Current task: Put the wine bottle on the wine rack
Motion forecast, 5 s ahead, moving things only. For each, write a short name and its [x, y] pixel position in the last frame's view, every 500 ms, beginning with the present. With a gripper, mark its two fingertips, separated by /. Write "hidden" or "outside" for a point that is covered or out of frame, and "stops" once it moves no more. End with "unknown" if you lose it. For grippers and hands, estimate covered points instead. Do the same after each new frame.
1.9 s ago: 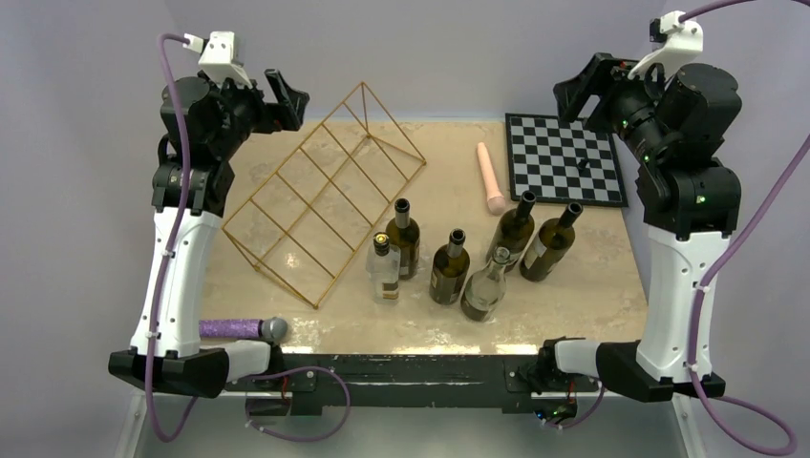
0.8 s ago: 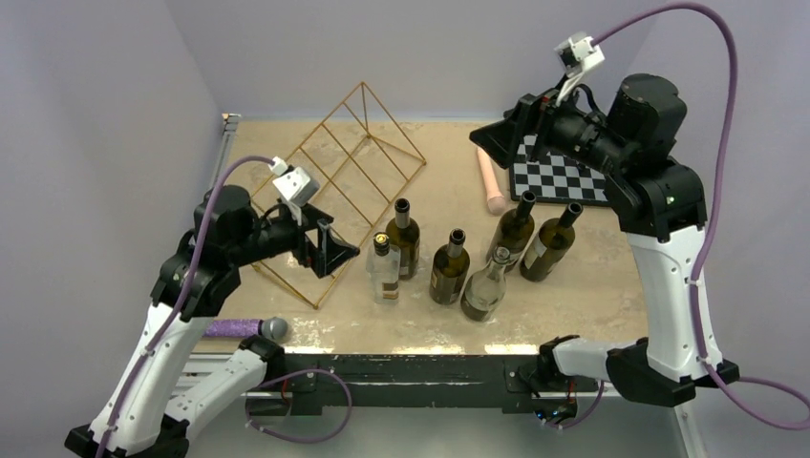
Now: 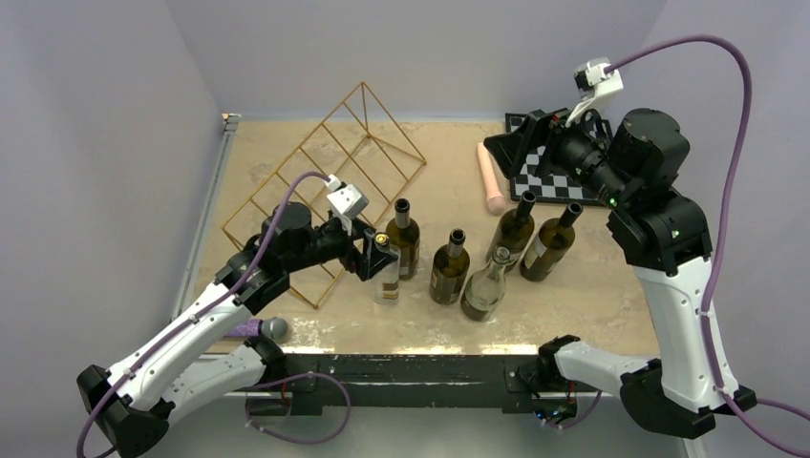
clear square bottle: [385, 269] [386, 271] [360, 267] [320, 263] [302, 263] stops
robot's left gripper: [375, 230]/[396, 254] [385, 236]/[392, 244] [359, 229]/[369, 236] [303, 210]/[316, 211] [275, 221]/[288, 217] [273, 227]/[286, 222] [267, 220]/[279, 214] [257, 221]/[268, 214] [256, 228]/[273, 215] [248, 235]/[278, 211] [284, 195]/[319, 194]

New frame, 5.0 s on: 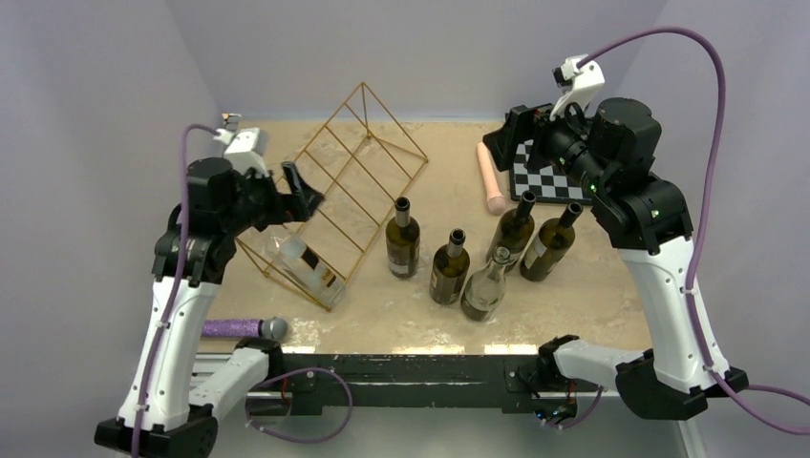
dark wine bottle with brown and white label: [402, 242] [402, 242] [402, 242] [401, 240] [388, 234] [354, 227] [335, 229] [332, 235] [331, 232] [328, 232] [321, 232]
robot's left gripper: [286, 195]/[322, 194] [380, 190]/[400, 218] [397, 188]/[417, 213] [402, 204]/[410, 214] [389, 197]/[397, 204] [340, 178]/[352, 180] [313, 187]/[326, 185] [306, 194]/[317, 190] [302, 194]/[313, 190] [298, 196]/[309, 191] [289, 206]/[306, 195]
robot's right gripper: [487, 134]/[529, 123] [488, 134]/[530, 123] [496, 138]/[539, 129] stops

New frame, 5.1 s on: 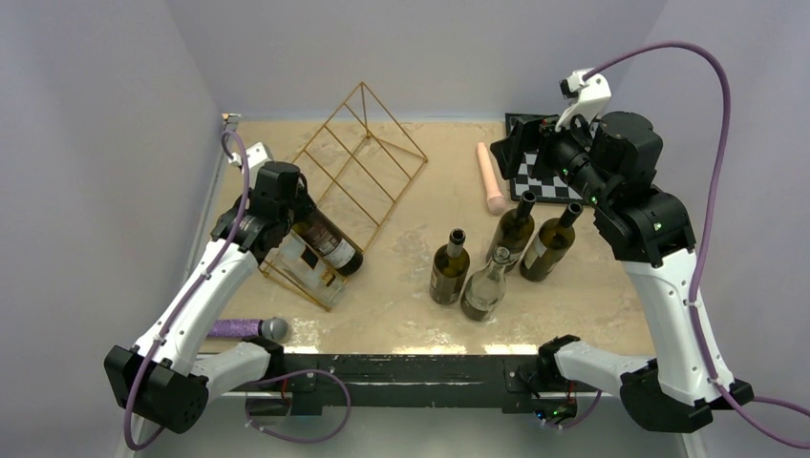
olive wine bottle with tan label: [449, 269] [449, 269] [449, 269] [449, 269] [449, 269] [450, 269] [450, 267] [439, 256] [408, 229] [368, 200] [354, 202]
robot's left gripper: [287, 208]/[304, 197] [284, 207]/[311, 192] [350, 181]/[379, 193] [424, 204]/[437, 233] [447, 227]/[456, 260] [451, 222]/[461, 255] [461, 225]/[468, 247] [456, 220]/[461, 229] [415, 182]/[424, 188] [350, 152]/[361, 152] [322, 150]/[332, 146]
robot's right gripper: [495, 142]/[537, 134] [493, 144]/[536, 136] [490, 155]/[531, 146] [496, 177]/[535, 167] [498, 207]/[532, 202] [491, 219]/[522, 217] [489, 224]/[520, 222] [494, 228]/[526, 224] stops

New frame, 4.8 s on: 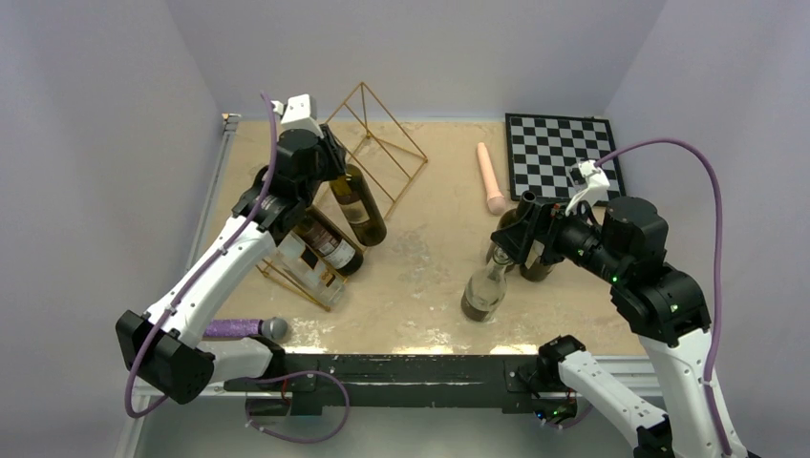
olive wine bottle with tan label: [356, 200] [353, 205] [349, 206] [345, 206] stops
clear round wine bottle: [485, 287] [485, 287] [485, 287] [485, 287] [485, 287] [485, 287] [485, 287] [485, 287] [485, 287] [486, 294] [465, 281]
robot's left gripper: [330, 150]/[341, 148] [322, 158]/[332, 154] [317, 163]/[327, 158] [314, 163]/[323, 158] [301, 175]/[321, 163] [297, 174]/[327, 158] [396, 177]/[420, 196] [468, 229]/[473, 264] [501, 251]/[503, 285] [510, 257]/[512, 267] [496, 244]/[502, 256]
robot's right gripper: [493, 230]/[524, 226] [492, 230]/[522, 226] [489, 230]/[520, 227] [487, 231]/[518, 228] [488, 232]/[519, 229] [489, 233]/[519, 229] [492, 228]/[521, 223] [506, 232]/[534, 223] [513, 232]/[543, 225] [518, 234]/[550, 229] [517, 235]/[549, 230]

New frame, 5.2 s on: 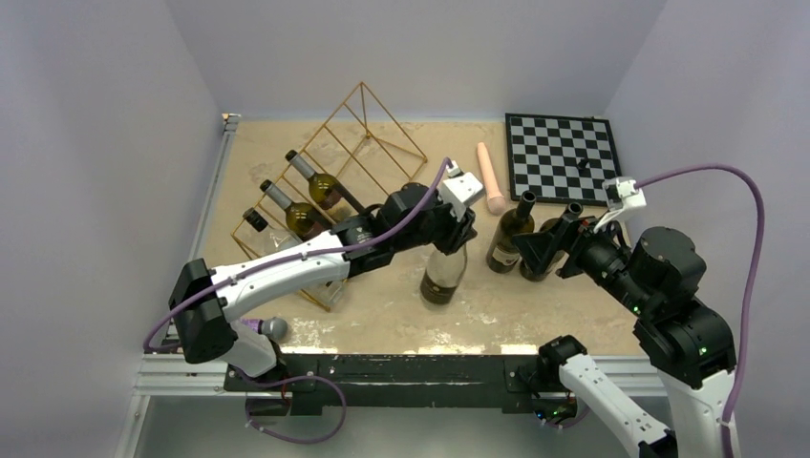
clear round wine bottle: [446, 266] [408, 213] [390, 189] [377, 184] [366, 174] [366, 179] [365, 180] [363, 181] stops
robot's left gripper: [466, 219]/[475, 229] [406, 160]/[419, 164] [370, 134]/[383, 133] [353, 134]/[365, 131] [333, 125]/[345, 120] [333, 136]/[344, 131] [328, 136]/[339, 130] [325, 137]/[336, 131] [310, 139]/[329, 127] [302, 141]/[331, 123] [316, 104]/[353, 97]

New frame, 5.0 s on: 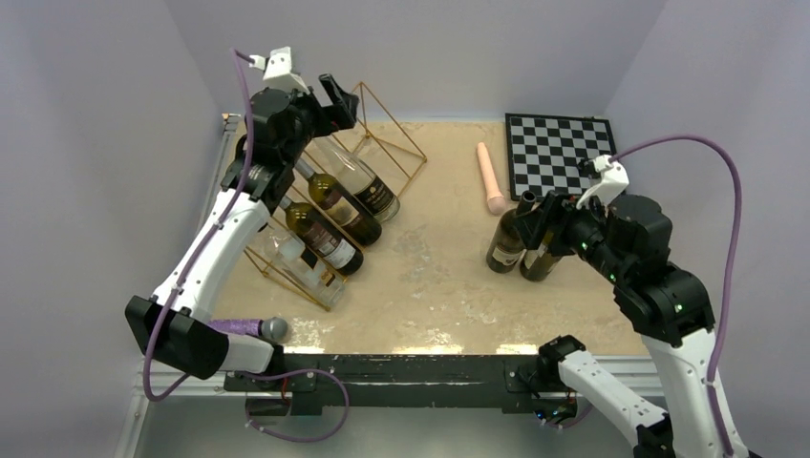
dark green wine bottle with cream label: [511, 235] [511, 235] [511, 235] [511, 235] [512, 237] [496, 223] [461, 191] [419, 161] [388, 150] [387, 157] [382, 156]
robot's left gripper: [317, 103]/[354, 97] [445, 150]/[464, 176] [504, 186]/[518, 215] [517, 183]/[533, 213] [530, 203]/[534, 213] [515, 185]/[521, 194] [464, 141]/[474, 146] [415, 115]/[425, 117] [368, 102]/[378, 101] [364, 115]/[373, 112] [358, 114]/[367, 112]
robot's right gripper: [514, 216]/[541, 216] [530, 209]/[553, 212] [549, 213]/[579, 218] [550, 220]/[582, 225] stops

